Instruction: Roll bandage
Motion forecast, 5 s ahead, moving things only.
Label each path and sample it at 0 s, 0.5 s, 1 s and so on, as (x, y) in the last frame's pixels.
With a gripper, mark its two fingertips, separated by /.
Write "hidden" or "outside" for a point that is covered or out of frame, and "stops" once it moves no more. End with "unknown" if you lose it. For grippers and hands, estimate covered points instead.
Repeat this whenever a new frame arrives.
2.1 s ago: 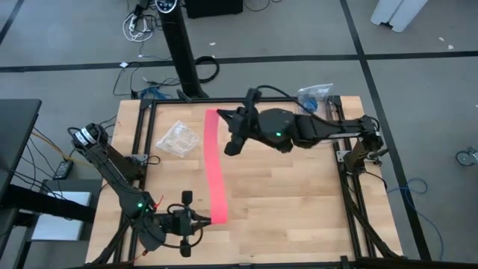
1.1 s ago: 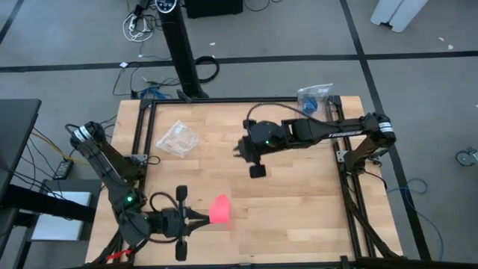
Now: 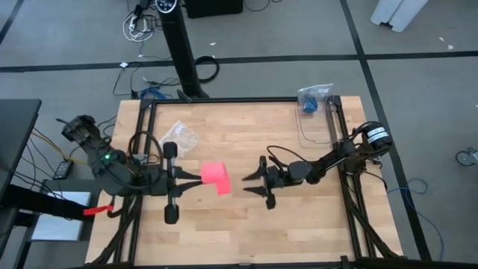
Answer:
pink bandage: (216, 176) (217, 177) (218, 174) (218, 171) (221, 177) (225, 194) (225, 195) (227, 173) (226, 163) (228, 166) (231, 172)
robot's left gripper: (208, 179)/(208, 180) (209, 178)/(209, 179) (209, 177)/(209, 178) (208, 172)/(208, 173) (205, 160)/(206, 161) (202, 157)/(203, 158) (207, 174)/(208, 175) (215, 186)/(215, 187) (222, 194)/(222, 195) (224, 203)/(224, 203) (225, 206)/(225, 207)
robot's right gripper: (243, 189)/(242, 180) (232, 197)/(230, 185) (232, 196)/(231, 185) (232, 194)/(231, 187) (237, 208)/(236, 208) (250, 245)/(250, 245) (244, 222)/(244, 222) (234, 159)/(234, 159) (223, 134)/(223, 134) (223, 128)/(224, 127) (225, 143)/(228, 135)

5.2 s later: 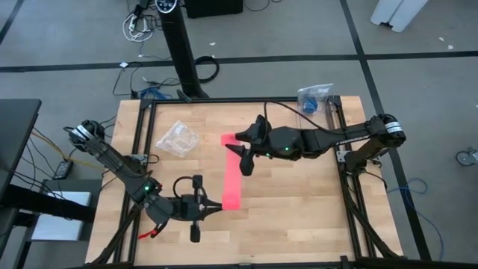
pink bandage: (232, 174) (233, 183) (234, 188) (234, 189) (231, 190) (229, 191) (228, 191) (229, 191) (227, 191) (229, 192) (231, 192)
robot's left gripper: (225, 207)/(225, 208) (225, 208)/(225, 209) (225, 210)/(225, 211) (225, 210)/(225, 211) (226, 210)/(226, 211) (221, 199)/(221, 200) (220, 196)/(220, 197) (221, 196)/(221, 197) (220, 199)/(220, 200) (218, 189)/(218, 190) (215, 170)/(215, 171)
robot's right gripper: (226, 145)/(229, 137) (232, 159)/(235, 151) (235, 171)/(237, 163) (241, 167)/(244, 160) (245, 173)/(248, 165) (262, 173)/(263, 165) (249, 201)/(248, 192) (237, 203)/(236, 189) (231, 180)/(231, 180) (233, 188)/(233, 188) (246, 222)/(246, 222)

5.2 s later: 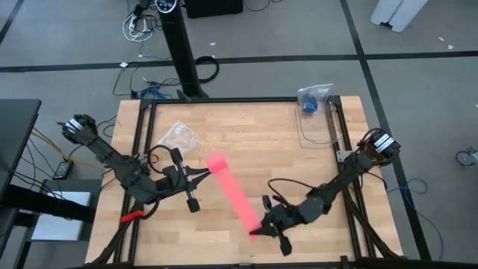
pink bandage: (232, 192) (229, 196) (226, 194) (224, 189) (222, 184) (219, 176) (220, 174) (220, 170) (223, 181) (224, 187) (223, 186)
robot's left gripper: (213, 168)/(213, 169) (211, 171)/(211, 172) (210, 171)/(210, 172) (210, 172)/(211, 173) (214, 177)/(214, 178) (215, 180)/(215, 181) (217, 183)/(217, 184) (218, 186)/(218, 187) (219, 193)/(219, 193) stops
robot's right gripper: (250, 234)/(250, 234) (247, 240)/(247, 240) (239, 235)/(239, 235) (232, 225)/(232, 225) (222, 207)/(222, 207) (215, 182)/(215, 182) (213, 170)/(214, 169) (211, 160)/(212, 154) (211, 158)/(212, 152) (229, 154)/(229, 147) (249, 180)/(248, 173)

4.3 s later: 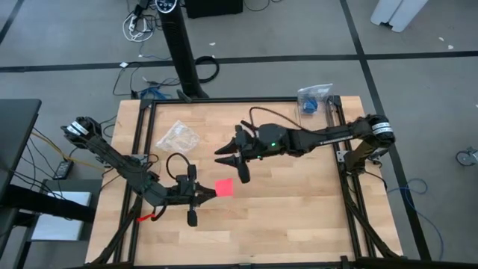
robot's left gripper: (219, 193)/(220, 194) (219, 192)/(219, 193) (218, 192)/(218, 193) (218, 194)/(218, 195) (214, 196)/(214, 197) (210, 196)/(209, 196) (216, 188)/(216, 188) (218, 188)/(218, 189) (218, 187)/(218, 188) (217, 183)/(217, 183) (217, 179)/(217, 180)
robot's right gripper: (216, 160)/(215, 153) (247, 167)/(246, 160) (246, 192)/(244, 184) (230, 192)/(228, 181) (223, 181)/(223, 181) (223, 181)/(223, 181) (232, 209)/(232, 209) (228, 208)/(228, 208) (220, 189)/(220, 189) (227, 212)/(227, 212) (222, 200)/(222, 200)

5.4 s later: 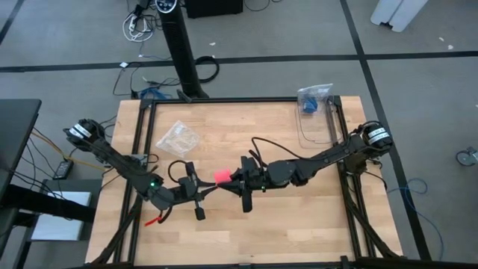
pink bandage: (223, 178) (227, 188) (228, 199) (227, 210) (225, 218) (221, 213) (215, 196) (210, 189) (209, 191) (210, 194) (210, 196)
robot's left gripper: (221, 185)/(221, 185) (222, 193)/(222, 194) (222, 204)/(222, 205) (219, 214)/(219, 215) (216, 223)/(216, 224) (215, 220)/(215, 221) (210, 203)/(210, 204) (208, 190)/(208, 191) (208, 190)/(209, 193) (208, 186)/(209, 189) (211, 179)/(211, 179)
robot's right gripper: (218, 185)/(218, 183) (217, 182)/(219, 177) (221, 195)/(222, 190) (224, 206)/(224, 202) (226, 209)/(225, 202) (237, 216)/(234, 207) (248, 212)/(247, 203) (248, 212)/(247, 203) (249, 213)/(248, 204) (249, 213)/(248, 204) (253, 211)/(252, 204)

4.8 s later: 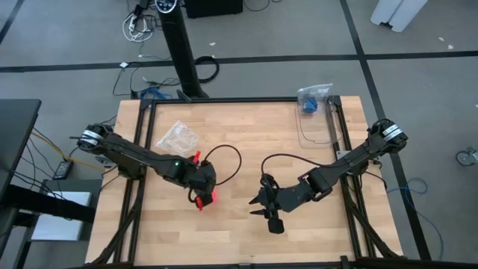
clear plastic wrapper: (178, 139) (178, 139) (178, 139) (178, 139) (178, 139) (178, 139) (178, 139) (178, 139) (178, 139) (182, 144) (190, 146)
robot's left gripper: (207, 182)/(207, 183) (207, 190)/(208, 190) (203, 203)/(203, 203) (207, 200)/(207, 200) (208, 202)/(208, 202) (208, 204)/(208, 204) (193, 173)/(193, 173) (183, 155)/(183, 155) (196, 146)/(196, 146) (195, 148)/(195, 148) (179, 146)/(179, 146)
robot's right gripper: (251, 213)/(250, 204) (248, 207)/(248, 205) (221, 189)/(222, 189) (212, 188)/(212, 188) (214, 185)/(214, 185) (212, 187)/(212, 187) (224, 183)/(225, 180) (236, 177)/(236, 176) (241, 178)/(241, 178) stops

